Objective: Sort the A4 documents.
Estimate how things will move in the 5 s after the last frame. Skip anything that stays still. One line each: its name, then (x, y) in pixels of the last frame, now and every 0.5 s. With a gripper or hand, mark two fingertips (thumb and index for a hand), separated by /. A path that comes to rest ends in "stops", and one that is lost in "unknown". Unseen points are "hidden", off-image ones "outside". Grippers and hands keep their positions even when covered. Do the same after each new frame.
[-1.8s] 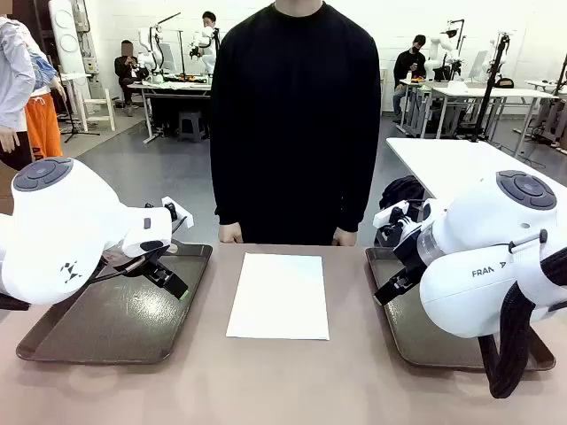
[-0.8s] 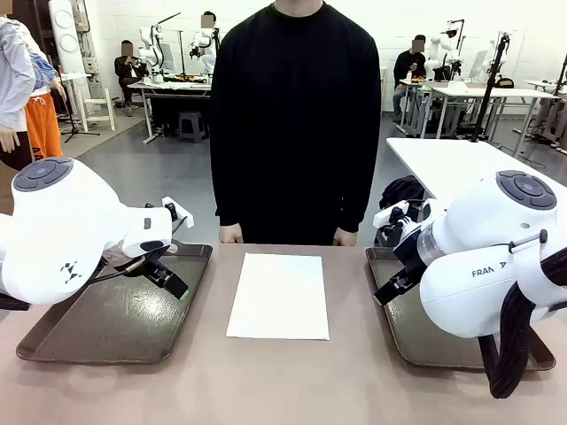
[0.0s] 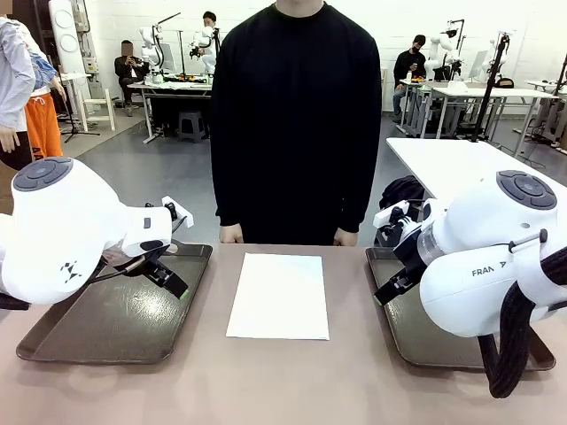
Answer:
white paper sheet: (281, 295) (281, 295) (281, 295) (281, 295) (281, 295) (281, 295) (281, 295) (281, 293) (274, 280) (272, 229) (272, 214)
hand on the left: (240, 243)/(232, 246) (240, 243)/(232, 246) (240, 243)/(232, 246) (240, 244)/(232, 246) (239, 244)/(231, 247) (242, 230)/(231, 236) (252, 256)/(236, 259) (249, 260)/(239, 264) (238, 247)/(235, 252) (235, 216)/(227, 219) (240, 203)/(232, 212)
hand on the right: (336, 244)/(344, 248) (336, 244)/(344, 248) (337, 244)/(345, 248) (337, 245)/(345, 248) (338, 246)/(345, 250) (333, 228)/(337, 233) (319, 244)/(327, 257) (315, 248)/(325, 264) (316, 243)/(321, 261) (304, 216)/(314, 225) (306, 207)/(318, 212)
robot's left gripper: (183, 294)/(154, 273) (164, 251)/(137, 233) (115, 235)/(94, 216) (112, 236)/(90, 219) stops
robot's right gripper: (408, 280)/(378, 300) (431, 257)/(405, 273) (476, 232)/(456, 247) (472, 235)/(453, 249) stops

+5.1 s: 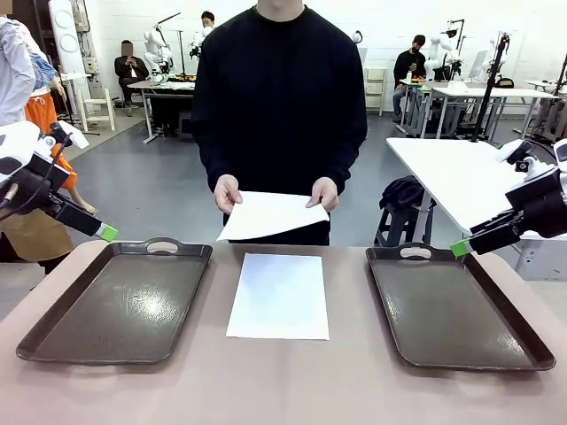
white paper sheet: (272, 213) (274, 215) (271, 213) (263, 208) (263, 206) (267, 200) (266, 198) (265, 196) (268, 194) (275, 194) (278, 196)
hand on the left: (241, 202)/(233, 212) (244, 204)/(235, 211) (242, 202)/(232, 208) (236, 197)/(226, 202) (239, 194)/(229, 199) (243, 189)/(233, 194) (242, 188)/(231, 192) (240, 186)/(230, 190) (242, 184)/(231, 189) (247, 184)/(235, 189) (250, 185)/(237, 190)
hand on the right: (307, 206)/(320, 211) (311, 204)/(320, 213) (350, 218)/(365, 230) (423, 249)/(456, 262) (420, 248)/(453, 262) (416, 249)/(448, 263) (410, 247)/(442, 260) (405, 246)/(437, 258) (403, 245)/(435, 257) (406, 243)/(439, 257) (408, 244)/(440, 258)
robot's right gripper: (473, 235)/(453, 250) (473, 235)/(453, 250) (473, 235)/(453, 250) (473, 235)/(453, 250) (473, 236)/(453, 251) (438, 255)/(420, 255) (371, 239)/(357, 217) (334, 233)/(327, 203) (315, 222)/(310, 187) (307, 223)/(302, 186) (306, 217)/(302, 184)

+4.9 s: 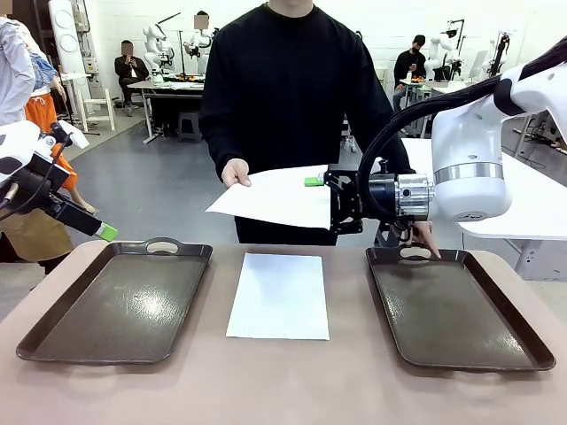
white paper sheet: (278, 197) (277, 196) (277, 196) (276, 204) (295, 213) (295, 218) (295, 219) (295, 220) (298, 218) (340, 226) (379, 251)
hand on the left: (250, 185)/(237, 190) (248, 185)/(237, 190) (248, 185)/(237, 189) (245, 186)/(234, 194) (248, 213)/(249, 224) (241, 234)/(237, 240) (239, 238)/(233, 242) stops
robot's right gripper: (306, 221)/(301, 185) (305, 209)/(302, 189) (303, 200)/(303, 198) (302, 196)/(302, 196) (302, 195)/(302, 195) (302, 195)/(302, 195) (302, 195)/(302, 195) (302, 195)/(302, 195) (302, 195)/(302, 195) (350, 198)/(350, 198) (380, 236)/(380, 236)

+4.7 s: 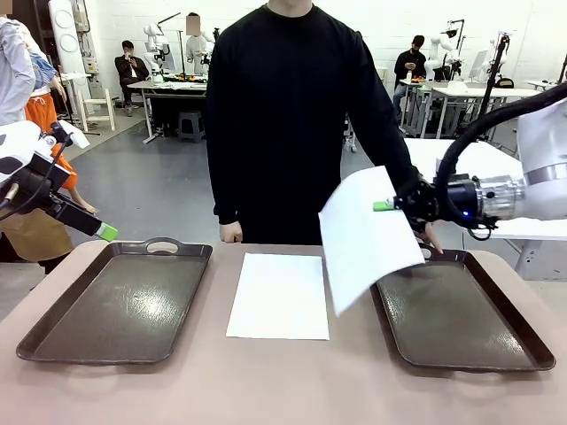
white paper sheet: (367, 233) (387, 263) (407, 294) (431, 298) (440, 301) (440, 302) (438, 303) stops
hand on the right: (411, 239)/(442, 252) (412, 238)/(440, 250) (413, 237)/(439, 248) (413, 239)/(440, 247) (413, 240)/(440, 247) (405, 234)/(428, 240) (392, 225)/(409, 231) (379, 215)/(390, 222) (338, 234)/(342, 237) (338, 238)/(343, 243) (339, 238)/(344, 243)
robot's right gripper: (373, 212)/(373, 212) (380, 248)/(380, 248) (419, 272)/(419, 272) (442, 282)/(442, 282) (458, 284)/(458, 284) (445, 284)/(445, 284) (458, 280)/(448, 275) (482, 281)/(457, 275) (495, 277)/(463, 272) stops

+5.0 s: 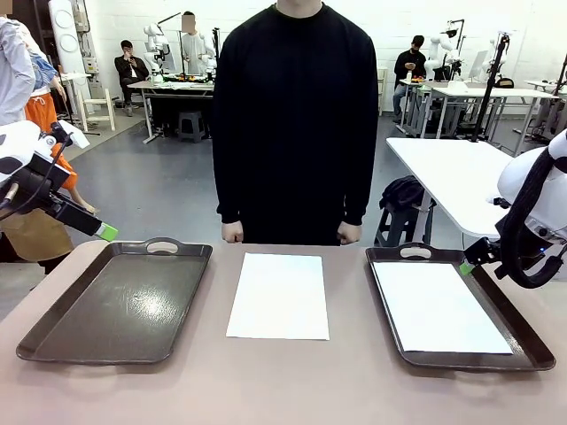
white paper sheet: (281, 295) (281, 295) (281, 295) (281, 295) (281, 295) (281, 295) (281, 294) (281, 293) (282, 284) (294, 229) (300, 209)
hand on the left: (242, 238)/(235, 242) (242, 238)/(235, 242) (243, 239)/(235, 242) (244, 239)/(236, 243) (244, 239)/(236, 243) (243, 241)/(236, 243) (248, 249)/(238, 252) (252, 256)/(241, 261) (249, 250)/(241, 255) (255, 215)/(249, 221) (265, 198)/(257, 204)
hand on the right: (339, 238)/(344, 243) (340, 238)/(344, 244) (340, 239)/(345, 244) (340, 239)/(346, 244) (340, 239)/(346, 244) (341, 241)/(346, 245) (329, 241)/(338, 253) (317, 241)/(329, 261) (315, 240)/(327, 264) (331, 210)/(330, 229) (336, 201)/(340, 209)
robot's right gripper: (495, 277)/(463, 272) (496, 276)/(464, 271) (510, 226)/(490, 226) (510, 235)/(515, 237) (503, 228)/(507, 234) (500, 231)/(502, 237) stops

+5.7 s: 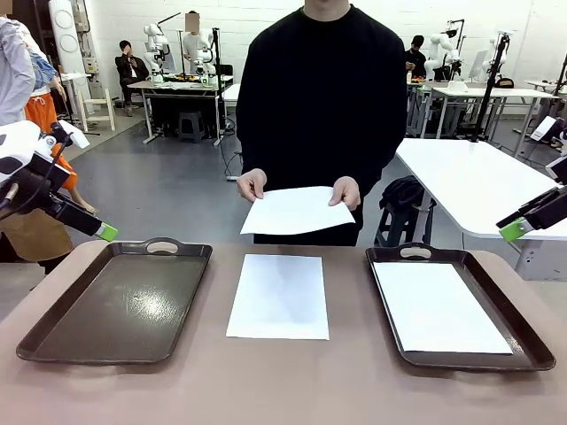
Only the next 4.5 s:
white paper sheet: (297, 210) (299, 212) (296, 207) (294, 203) (299, 203) (305, 203) (308, 200) (305, 201) (295, 200) (281, 197)
hand on the left: (261, 197)/(255, 203) (261, 197)/(254, 202) (260, 194)/(253, 199) (261, 191)/(254, 196) (252, 196)/(241, 199) (206, 209)/(186, 215) (168, 217)/(145, 230) (165, 221)/(142, 236) (161, 224)/(137, 239) (157, 226)/(133, 241)
hand on the right: (330, 205)/(344, 209) (329, 204)/(343, 208) (328, 201)/(342, 205) (328, 198)/(342, 203) (332, 197)/(346, 203) (339, 198)/(353, 204) (342, 197)/(356, 202) (339, 197)/(353, 202) (328, 196)/(342, 201) (315, 193)/(330, 198)
robot's left gripper: (113, 237)/(91, 220) (113, 237)/(91, 220) (113, 237)/(91, 220) (113, 237)/(91, 220) (113, 237)/(91, 220) (113, 237)/(91, 220) (113, 237)/(91, 220) (113, 237)/(91, 220) (114, 237)/(92, 221) (161, 219)/(140, 221)

